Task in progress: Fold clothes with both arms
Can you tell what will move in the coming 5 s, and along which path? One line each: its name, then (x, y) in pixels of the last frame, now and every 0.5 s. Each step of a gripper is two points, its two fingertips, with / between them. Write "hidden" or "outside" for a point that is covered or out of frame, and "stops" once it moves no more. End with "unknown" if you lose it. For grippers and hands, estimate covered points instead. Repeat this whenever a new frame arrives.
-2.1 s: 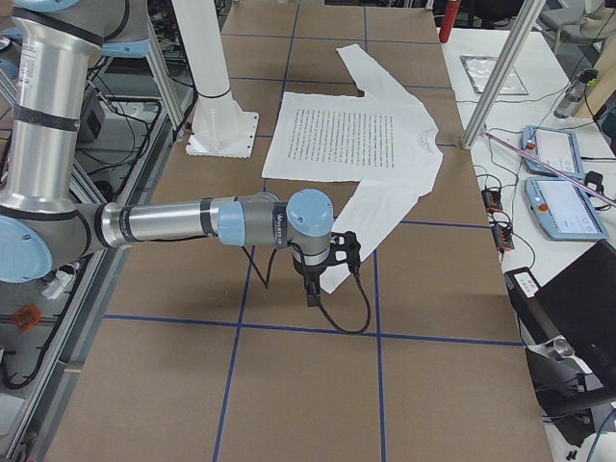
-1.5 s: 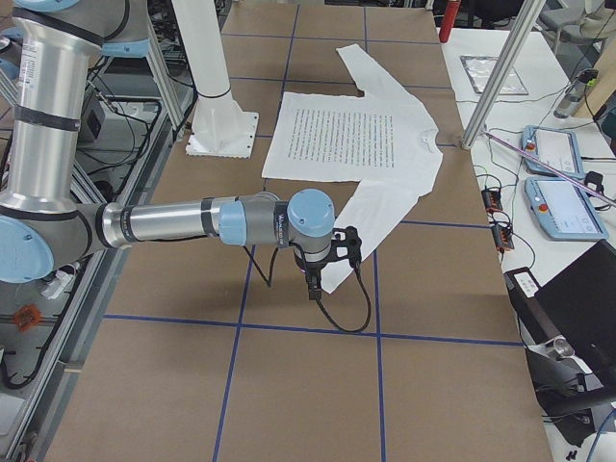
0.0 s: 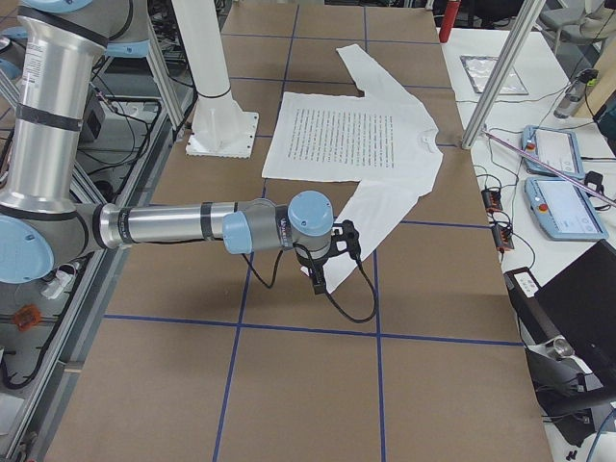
robot's right gripper: (310, 255)/(317, 286) (319, 255)/(324, 283) (325, 262)/(324, 288) (334, 268)/(330, 291) (333, 271)/(329, 295) (329, 274)/(325, 297) (329, 276)/(326, 297) (331, 278)/(327, 297) (329, 280)/(327, 297) (328, 289)/(328, 289) (336, 249)/(336, 249)

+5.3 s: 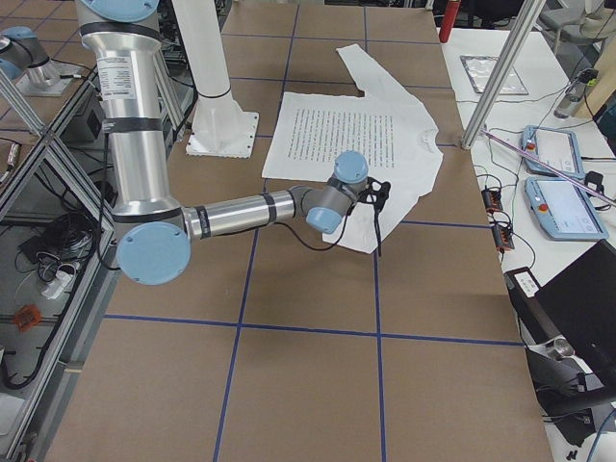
robot's left gripper: outside/(349, 0) outside/(347, 1) outside/(345, 1) outside/(345, 1) outside/(345, 1) outside/(345, 3) (354, 11)/(350, 15) (352, 30)/(350, 34) (354, 38)/(352, 42) (350, 43)/(348, 48) (349, 44)/(348, 49)
robot's right gripper: (354, 201)/(354, 202) (380, 131)/(379, 132) (376, 83)/(376, 84) (368, 77)/(368, 77) (365, 76)/(363, 79) (368, 64)/(357, 80) (356, 80)/(344, 98) (355, 116)/(346, 136) (355, 134)/(346, 154) stops

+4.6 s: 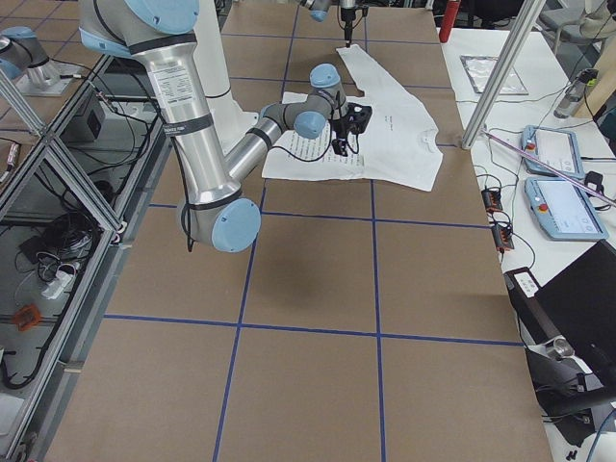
robot's left gripper: (350, 44)/(348, 48) (349, 45)/(348, 49) (349, 45)/(347, 49) (348, 46)/(347, 50) (347, 47)/(346, 50) (347, 49)/(347, 49) (355, 45)/(355, 45) (362, 69)/(362, 69) (380, 104)/(380, 104) (364, 135)/(364, 135) (354, 146)/(354, 146)
robot's right gripper: (355, 136)/(346, 156) (355, 135)/(346, 155) (355, 135)/(346, 155) (355, 134)/(346, 154) (355, 133)/(346, 154) (355, 133)/(346, 153) (354, 135)/(345, 155) (359, 152)/(351, 173) (361, 170)/(354, 193) (364, 175)/(357, 198) (364, 177)/(357, 200)

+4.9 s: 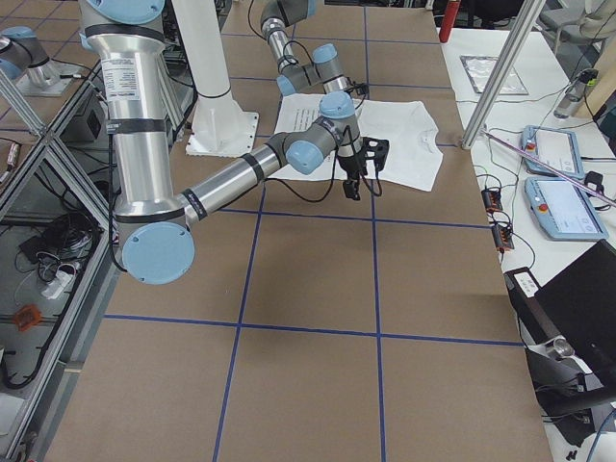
robot's left gripper: (355, 145)/(356, 145) (350, 153)/(350, 153) (348, 151)/(352, 151) (337, 129)/(341, 131) (338, 99)/(338, 102) (347, 81)/(344, 85) stops
robot's right gripper: (364, 177)/(357, 199) (363, 179)/(355, 202) (362, 181)/(354, 204) (355, 166)/(347, 188) (324, 148)/(313, 168) (299, 147)/(285, 164) (277, 156)/(263, 170) (273, 162)/(260, 175) (272, 165)/(260, 177) (269, 170)/(264, 175) (266, 172)/(266, 172)

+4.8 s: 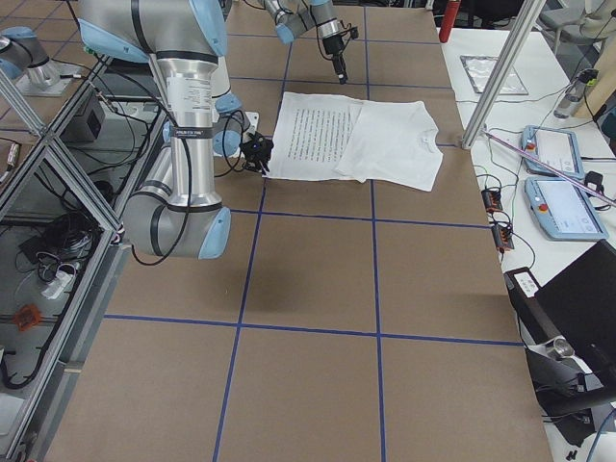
robot's left gripper: (346, 81)/(344, 85) (345, 80)/(344, 83) (327, 83)/(329, 85) (310, 86)/(312, 91) (286, 89)/(289, 96) (277, 93)/(280, 101) (276, 95)/(279, 104) (276, 95)/(279, 103) (275, 94)/(277, 101) (273, 96)/(275, 101) (274, 99)/(274, 99)
robot's right gripper: (266, 173)/(266, 173) (266, 171)/(266, 171) (262, 173)/(262, 173) (254, 179)/(254, 179) stops

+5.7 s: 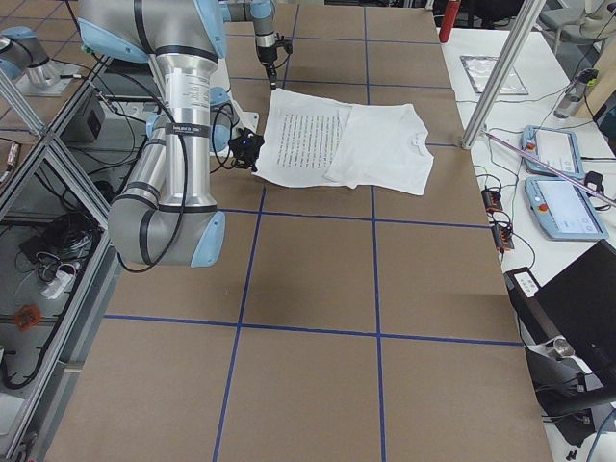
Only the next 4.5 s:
white long-sleeve printed shirt: (344, 142) (356, 143) (367, 143) (375, 144) (379, 145) (382, 145) stops
robot's left gripper: (275, 89)/(275, 89) (309, 78)/(309, 78) (347, 76)/(347, 76) (375, 80)/(375, 80) (389, 89)/(389, 89) (398, 92)/(398, 92) (402, 93)/(402, 93) (405, 96)/(405, 96) (407, 96)/(407, 96) (410, 90)/(412, 92)
robot's right gripper: (257, 170)/(257, 170) (287, 156)/(287, 156) (335, 158)/(335, 158) (376, 172)/(376, 172) (396, 176)/(396, 176) (405, 183)/(405, 183) (408, 184)/(408, 184) (410, 186)/(410, 186) (413, 188)/(413, 188) (421, 182)/(418, 186)

